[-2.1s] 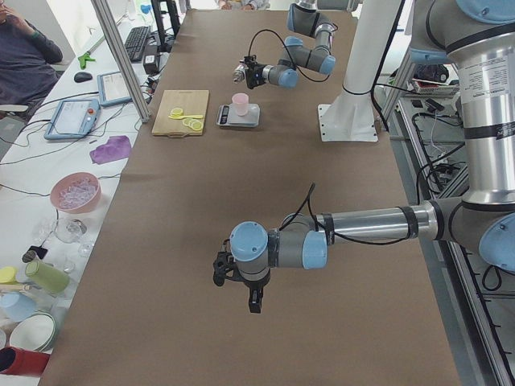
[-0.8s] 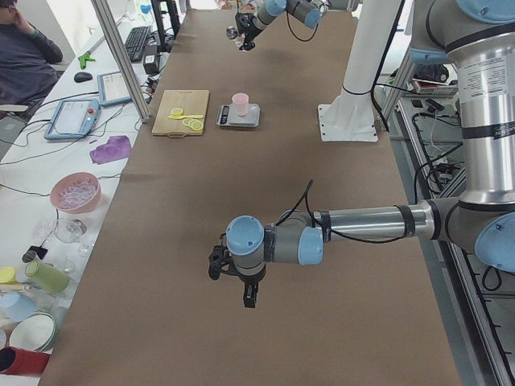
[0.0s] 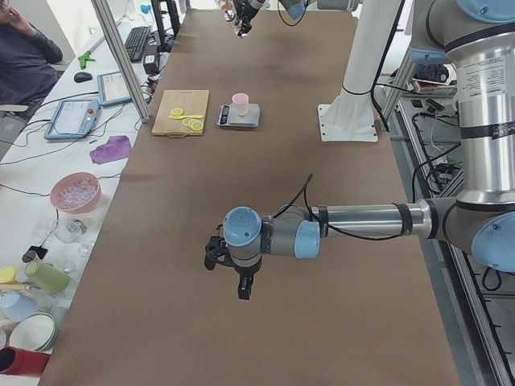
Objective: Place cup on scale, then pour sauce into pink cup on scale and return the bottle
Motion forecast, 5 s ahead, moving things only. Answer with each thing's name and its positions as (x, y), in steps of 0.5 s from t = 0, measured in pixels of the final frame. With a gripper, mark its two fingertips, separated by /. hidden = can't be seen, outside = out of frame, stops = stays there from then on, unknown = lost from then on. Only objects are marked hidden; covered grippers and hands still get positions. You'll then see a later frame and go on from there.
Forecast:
robot's left gripper: (247, 293)/(252, 264) (243, 287)/(249, 258) (241, 285)/(247, 256) (238, 282)/(245, 254) stops

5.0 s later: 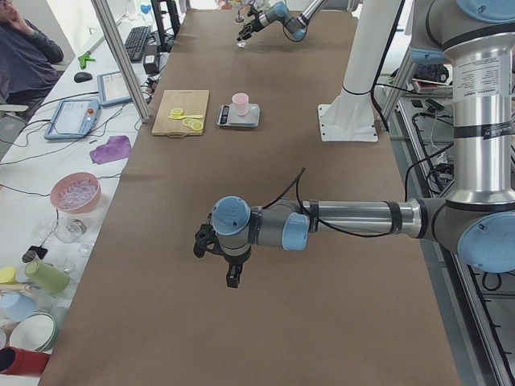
robot's right gripper: (239, 42)/(240, 36) (239, 42)/(240, 37) (239, 43)/(240, 37) (239, 43)/(241, 38) (240, 44)/(241, 39) (241, 46)/(242, 38) (242, 46)/(243, 38) (247, 42)/(247, 35) (256, 35)/(256, 28) (259, 33)/(259, 28) (249, 19)/(249, 14)

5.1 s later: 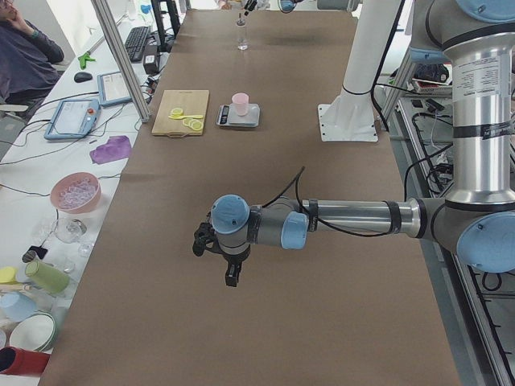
robot's left gripper: (235, 280)/(242, 252) (234, 279)/(241, 251) (234, 281)/(241, 253) (235, 282)/(242, 254) (232, 277)/(237, 249) stops
robot's right gripper: (247, 17)/(247, 12) (239, 11)/(239, 5) (238, 6)/(239, 1) (243, 8)/(245, 2) (246, 7)/(247, 0) (249, 6)/outside stops

